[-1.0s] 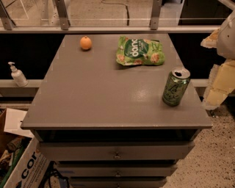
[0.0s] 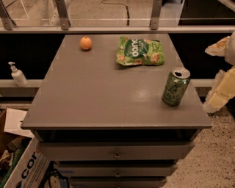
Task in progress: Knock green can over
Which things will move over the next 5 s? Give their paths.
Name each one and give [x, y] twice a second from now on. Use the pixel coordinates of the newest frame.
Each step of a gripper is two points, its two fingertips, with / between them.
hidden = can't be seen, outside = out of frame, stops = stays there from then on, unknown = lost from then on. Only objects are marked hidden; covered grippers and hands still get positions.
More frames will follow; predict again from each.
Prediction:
green soda can: [176, 87] [176, 87] [176, 87] [176, 87] [175, 85] [174, 83] [172, 80] [160, 73] [149, 71] [143, 77] [141, 81]
robot gripper: [206, 111]/[206, 51] [202, 111]/[201, 57] [195, 110]/[195, 60] [188, 107]/[188, 63] [180, 101]/[183, 64] [173, 93]/[178, 64] [165, 86]/[173, 64] [154, 81]/[159, 58] [144, 80]/[145, 56] [139, 89]/[135, 63] [137, 95]/[130, 68]

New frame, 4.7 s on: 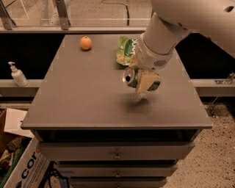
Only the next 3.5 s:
green soda can: [141, 79] [141, 83] [141, 86] [135, 89] [129, 92] [125, 94] stops
robot gripper: [137, 93]/[131, 65] [137, 97]/[130, 69] [138, 101]/[129, 73] [142, 105]/[128, 69] [146, 109]/[127, 64] [149, 112]/[127, 61] [151, 112]/[129, 59] [159, 110]/[141, 55]

